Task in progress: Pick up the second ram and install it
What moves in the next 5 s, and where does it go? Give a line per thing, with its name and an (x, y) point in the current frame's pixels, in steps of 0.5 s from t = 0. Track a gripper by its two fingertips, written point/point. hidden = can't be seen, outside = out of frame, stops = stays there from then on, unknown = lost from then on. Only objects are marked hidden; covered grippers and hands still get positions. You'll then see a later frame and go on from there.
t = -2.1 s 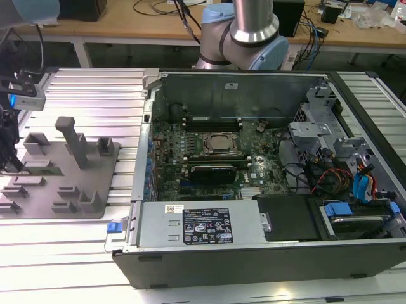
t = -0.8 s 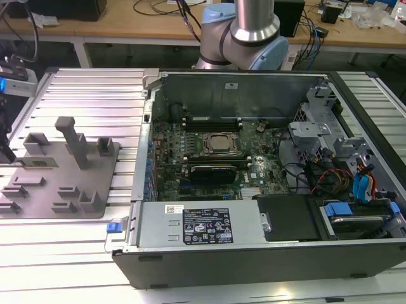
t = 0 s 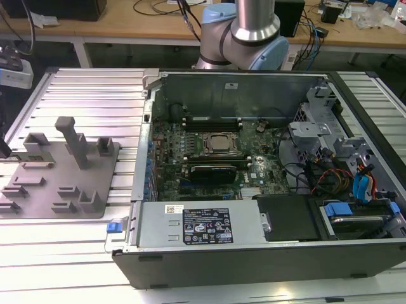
green RAM stick: (18, 157) (15, 153) (12, 149) (9, 145) (6, 141) (3, 137) (2, 127) (1, 119) (1, 113) (2, 113) (5, 113)
gripper: (9, 167)/(9, 167) (6, 163)/(6, 163) (3, 160)/(3, 160) (1, 157)/(1, 157) outside outside outside outside outside outside outside

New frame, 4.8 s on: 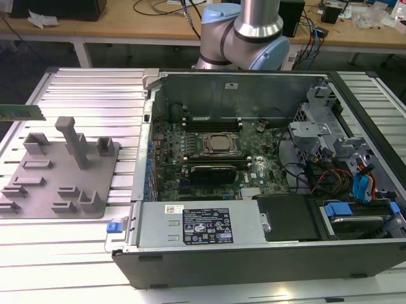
green RAM stick: (3, 113) (9, 113) (15, 113) (22, 113) (28, 113) (36, 113) (45, 112) (57, 112) (70, 112) (81, 112) (91, 112)
gripper: outside outside (4, 124)/(4, 124) (11, 124)/(11, 124) (21, 124)/(21, 124) (33, 124)/(33, 124) (43, 124)/(43, 124) (54, 124)/(54, 124) (67, 123)/(67, 123) (77, 123)/(77, 123) (86, 123)/(86, 123)

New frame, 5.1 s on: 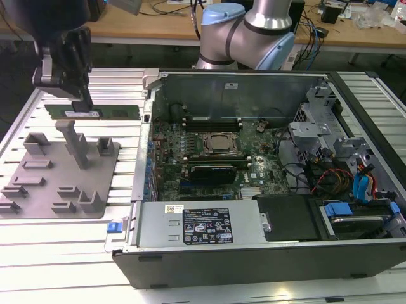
green RAM stick: (93, 112) (108, 112) (121, 112) (131, 112) (141, 112) (150, 112) (159, 112) (167, 112) (179, 112) (190, 112) (198, 113)
gripper: (88, 123)/(88, 123) (100, 123)/(100, 123) (114, 123)/(114, 123) (124, 123)/(124, 123) (134, 122)/(134, 122) (143, 122)/(143, 122) (151, 122)/(151, 122) (160, 122)/(160, 122) (170, 122)/(170, 122) (182, 122)/(182, 122) (192, 123)/(192, 123)

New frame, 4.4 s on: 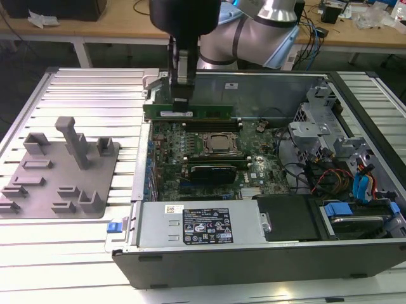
green RAM stick: (188, 112) (196, 113) (204, 114) (212, 115) (216, 117) (217, 119) (220, 123) (221, 126) (221, 128) (221, 131) (221, 132)
gripper: (180, 122)/(180, 122) (190, 123)/(190, 123) (200, 124)/(200, 124) (207, 125)/(207, 125) (207, 124)/(207, 124) (208, 127)/(208, 127) (211, 130)/(211, 130) (214, 133)/(214, 133) (213, 136)/(213, 136) (213, 139)/(213, 139) (213, 140)/(213, 140)

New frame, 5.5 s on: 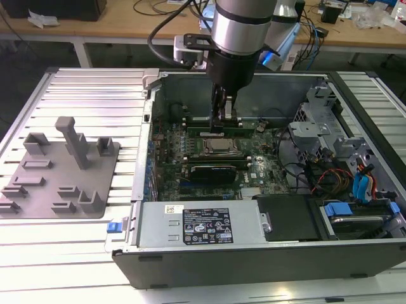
green RAM stick: (221, 132) (221, 133) (220, 134) (220, 136) (220, 137) (220, 140) (220, 142) (219, 145) (221, 147) (221, 150) (221, 151)
gripper: (213, 140)/(213, 140) (213, 140)/(213, 140) (213, 140)/(213, 140) (213, 142)/(213, 142) (213, 145)/(213, 145) (212, 148)/(212, 148) (212, 150)/(212, 150) (212, 152)/(212, 152) (214, 153)/(214, 153) (214, 155)/(214, 155) (214, 157)/(214, 157)

